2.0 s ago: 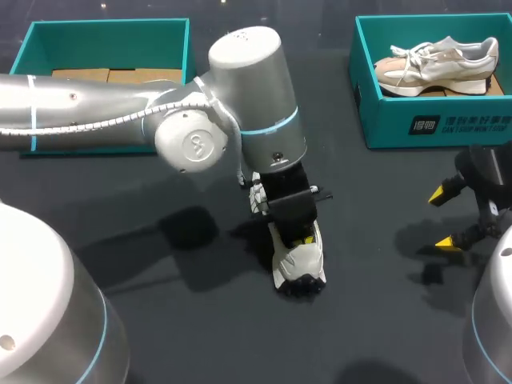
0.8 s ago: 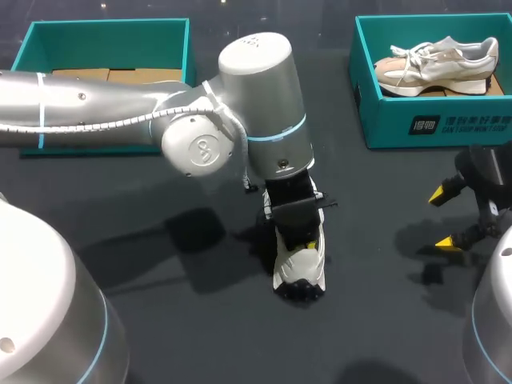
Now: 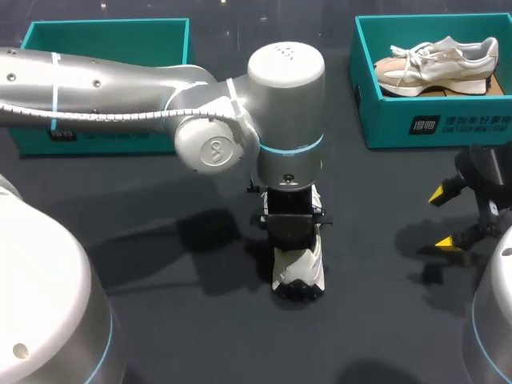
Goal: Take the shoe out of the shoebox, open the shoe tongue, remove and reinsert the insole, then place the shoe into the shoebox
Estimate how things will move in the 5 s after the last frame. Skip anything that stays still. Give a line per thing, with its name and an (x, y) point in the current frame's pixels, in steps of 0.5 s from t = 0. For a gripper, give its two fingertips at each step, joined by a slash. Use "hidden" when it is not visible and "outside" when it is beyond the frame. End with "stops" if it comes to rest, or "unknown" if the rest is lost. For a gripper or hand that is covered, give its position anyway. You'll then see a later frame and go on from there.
robot's left gripper: (292, 259)/(292, 259) (306, 250)/(306, 250) (301, 230)/(301, 230) (310, 231)/(295, 233) (321, 228)/(282, 231) (325, 218)/(280, 222) (325, 205)/(280, 209) (323, 185)/(279, 190) (318, 172)/(279, 176) (313, 162)/(297, 162) (307, 184)/(292, 184)

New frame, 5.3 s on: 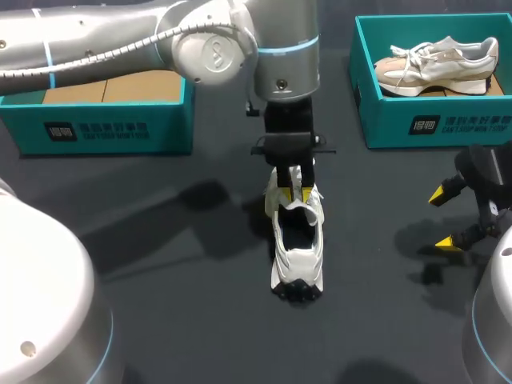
robot's left gripper: (302, 201)/(292, 201) (301, 203)/(291, 203) (302, 212)/(293, 212) (297, 215)/(287, 215) (296, 230)/(287, 231) (292, 209)/(278, 212) (312, 201)/(267, 219) (313, 208)/(273, 236) (299, 214)/(279, 256) (297, 222)/(288, 268) (302, 240)/(299, 280)

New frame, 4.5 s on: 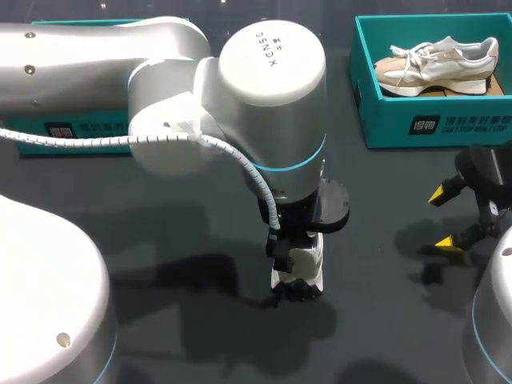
white and black sneaker: (294, 229) (294, 229) (294, 229) (293, 224) (283, 207) (269, 167) (247, 122) (214, 83) (184, 62) (161, 46) (128, 30)
robot's left gripper: (297, 222)/(288, 268) (302, 240)/(299, 280) (304, 260)/(303, 291) (301, 271)/(302, 290) (294, 267)/(294, 275) (271, 208)/(270, 215) (264, 191)/(263, 199) (202, 113)/(200, 120) (180, 104)/(179, 110) (155, 83)/(153, 89) (113, 64)/(109, 69)

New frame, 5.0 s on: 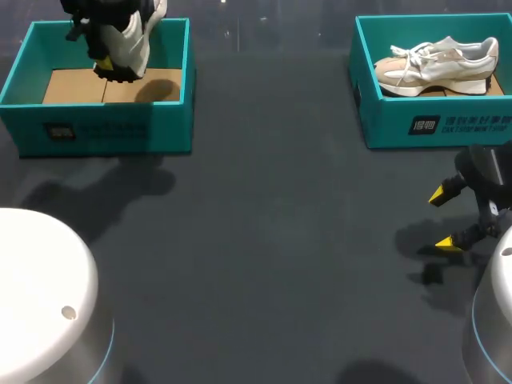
white and black sneaker: (128, 30) (111, 29) (95, 28) (80, 25) (70, 18) (78, 22) (78, 30) (81, 46) (85, 61) (92, 74) (101, 88)
robot's left gripper: (113, 64)/(109, 69) (98, 60)/(95, 65) (49, 53)/(44, 57) (39, 54)/(32, 58) (15, 43)/(7, 45) (10, 42)/(2, 43) (7, 41)/outside (9, 45)/(1, 44) (17, 59)/(9, 57) (24, 77)/(17, 76) (36, 92)/(29, 90)

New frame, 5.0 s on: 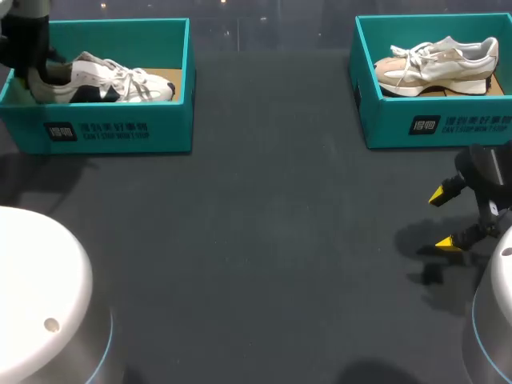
white and black sneaker: (101, 87) (107, 97) (110, 102) stops
robot's left gripper: (35, 91)/(28, 89) (46, 102)/(39, 100) (49, 108)/(42, 106) (51, 111)/(39, 108) (62, 104)/(30, 96) (63, 82)/(24, 74) (47, 55)/(4, 47) (41, 42)/outside stops
robot's right gripper: (438, 249)/(432, 209) (438, 249)/(432, 209) (438, 249)/(432, 209) (438, 249)/(432, 209) (438, 249)/(432, 209) (438, 249)/(432, 209) (438, 249)/(432, 209) (438, 249)/(432, 209) (441, 191)/(449, 157) (446, 143)/(461, 113) (467, 114)/(492, 89)

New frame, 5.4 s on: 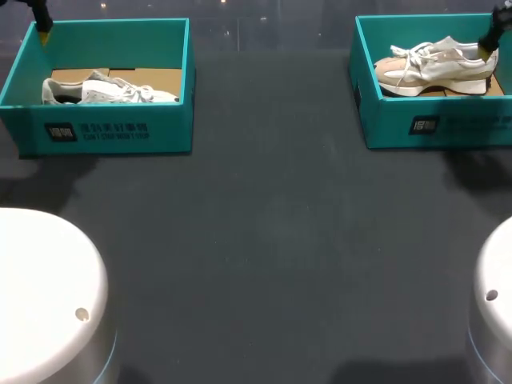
robot's right gripper: (482, 59)/outside (485, 46)/outside (472, 27)/outside (468, 27)/(510, 19) (464, 31)/(506, 25) (466, 38)/(506, 33) (467, 45)/(506, 40) (473, 50)/(501, 46) (479, 56)/(501, 53) (480, 62)/(504, 59) (478, 69)/(502, 66)

